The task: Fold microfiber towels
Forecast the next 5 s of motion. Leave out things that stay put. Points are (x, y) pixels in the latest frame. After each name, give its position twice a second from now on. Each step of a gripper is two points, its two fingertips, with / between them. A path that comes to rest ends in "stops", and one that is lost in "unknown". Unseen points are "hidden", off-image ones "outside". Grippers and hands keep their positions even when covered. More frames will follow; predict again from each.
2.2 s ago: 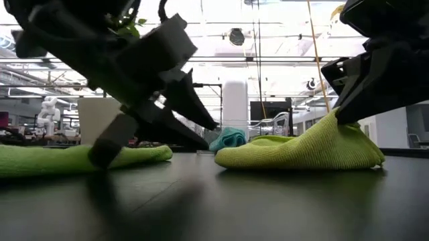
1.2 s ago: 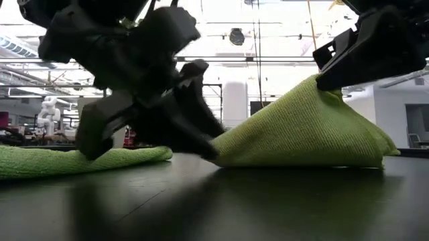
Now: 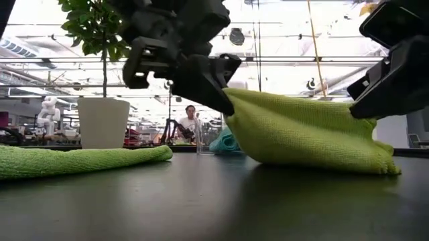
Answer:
yellow-green microfiber towel: (310, 133) (307, 136) (307, 124) (310, 129) (317, 145) (328, 137) (322, 132) (340, 141) (350, 147) (355, 149) (365, 150)
left gripper: (232, 112)/(231, 102) (234, 123)/(233, 114) (219, 97)/(222, 90) (215, 105)/(219, 97) (227, 135)/(229, 128) (247, 118)/(249, 112) (261, 116)/(262, 111) (279, 133)/(280, 127) (289, 135)/(291, 130) (269, 104)/(271, 100) (220, 49)/(222, 45)
right gripper: (351, 113)/(353, 107) (337, 110)/(340, 106) (358, 82)/(361, 82) (365, 87)/(369, 88) (355, 118)/(359, 116) (367, 98)/(370, 96) (337, 74)/(347, 84) (314, 108)/(324, 112) (310, 135)/(319, 135) (328, 147)/(333, 145) (341, 148)/(346, 147)

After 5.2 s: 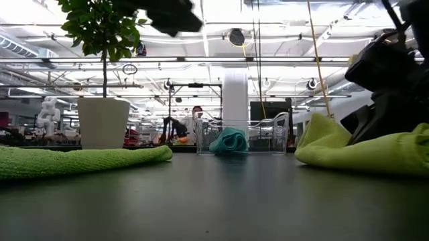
left gripper: (200, 27)/(202, 23) (225, 53)/(225, 46) (249, 79)/(249, 69) (282, 101)/(281, 93) (318, 122)/(320, 118) (328, 146)/(330, 143) (321, 152)/(322, 149) (321, 152)/(322, 149) (323, 141)/(325, 137) (321, 117)/(323, 114) (301, 86)/(303, 80)
right gripper: (346, 149)/(351, 147) (340, 147)/(345, 146) (335, 146)/(340, 145) (339, 146)/(344, 146) (349, 148)/(353, 147) (351, 145)/(356, 145) (381, 131)/(387, 136) (406, 148)/(413, 149) (408, 150)/(414, 151) (408, 147)/(414, 149) (406, 143)/(413, 146)

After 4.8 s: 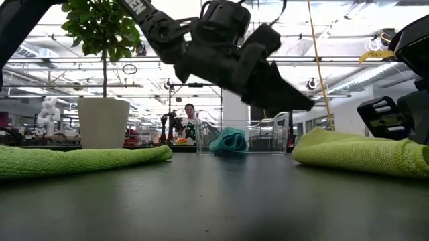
yellow-green microfiber towel: (365, 153) (365, 152) (365, 152) (365, 152) (365, 152) (365, 152) (365, 152) (363, 151) (364, 150) (374, 150) (356, 129)
left gripper: (311, 108)/(314, 103) (285, 54)/(286, 44) (263, 65)/(265, 62) (251, 96)/(254, 93) (248, 97)/(251, 92) (256, 113)/(256, 108) (297, 125)/(290, 120) (330, 127)/(314, 123) (349, 129)/(327, 124) (371, 154)/(344, 145) (328, 141)/(309, 133)
right gripper: (406, 143)/(413, 146) outside outside (339, 57)/(350, 62) (361, 102)/(361, 121) (399, 147)/(382, 141) (386, 145)/(373, 140) (373, 144)/(365, 139) (370, 139)/(364, 138) (376, 133)/(372, 137) (355, 111)/(352, 112)

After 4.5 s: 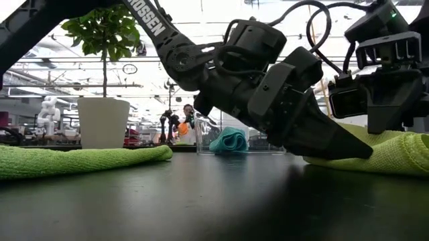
yellow-green microfiber towel: (374, 150) (356, 129) (339, 108) (321, 88) (269, 52) (233, 54) (227, 84) (234, 99) (241, 113) (245, 121) (246, 124)
left gripper: (371, 154)/(344, 145) (328, 141)/(309, 133) (286, 128)/(273, 122) (243, 114)/(238, 110) (202, 141)/(204, 137) (204, 139)/(206, 136) (213, 133)/(208, 139) stops
right gripper: (376, 133)/(372, 137) (355, 111)/(352, 112) (334, 89)/(333, 87) (313, 67)/(313, 63) (271, 35)/(274, 42) (237, 44)/(242, 50) (225, 75)/(229, 80) (230, 90)/(238, 96) (236, 105)/(247, 113) (241, 114)/(253, 120) (242, 117)/(256, 123)

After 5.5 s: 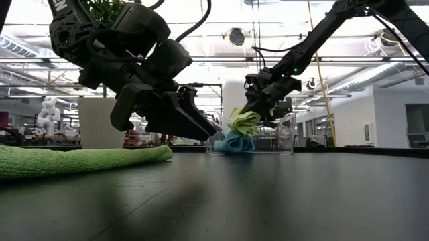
yellow-green microfiber towel: (244, 122) (244, 128) (249, 108) (258, 109) (263, 118) (260, 132) (253, 131) (251, 129) (256, 131) (257, 132) (250, 131)
right gripper: (240, 114)/(254, 120) (241, 120)/(255, 123) (247, 102)/(261, 104) (259, 104)/(267, 102) (266, 115)/(268, 110) (263, 130)/(265, 126) (257, 129)/(260, 125) (255, 126)/(258, 122) (261, 127)/(263, 123) (260, 129)/(263, 125) (252, 128)/(255, 124)

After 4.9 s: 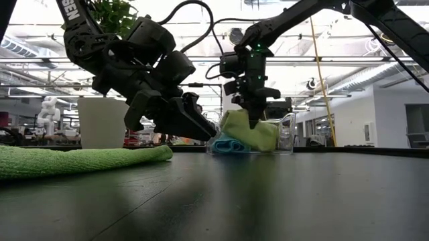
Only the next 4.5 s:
left gripper: (214, 135)/(207, 139) (214, 135)/(206, 140) (213, 136)/(205, 140) (212, 137)/(205, 142) (212, 138)/(207, 143) (214, 137)/(212, 137) (221, 121)/(216, 125) (170, 53)/(167, 55) (131, 49)/(129, 51) (114, 60)/(112, 62)
right gripper: (252, 129)/(255, 125) (253, 124)/(251, 121) (248, 107)/(244, 105) (225, 63)/(225, 61) (210, 39)/(214, 38) (237, 33)/(241, 35) (267, 64)/(270, 66) (298, 33)/(300, 36) (305, 47)/(308, 49) (308, 61)/(310, 63)

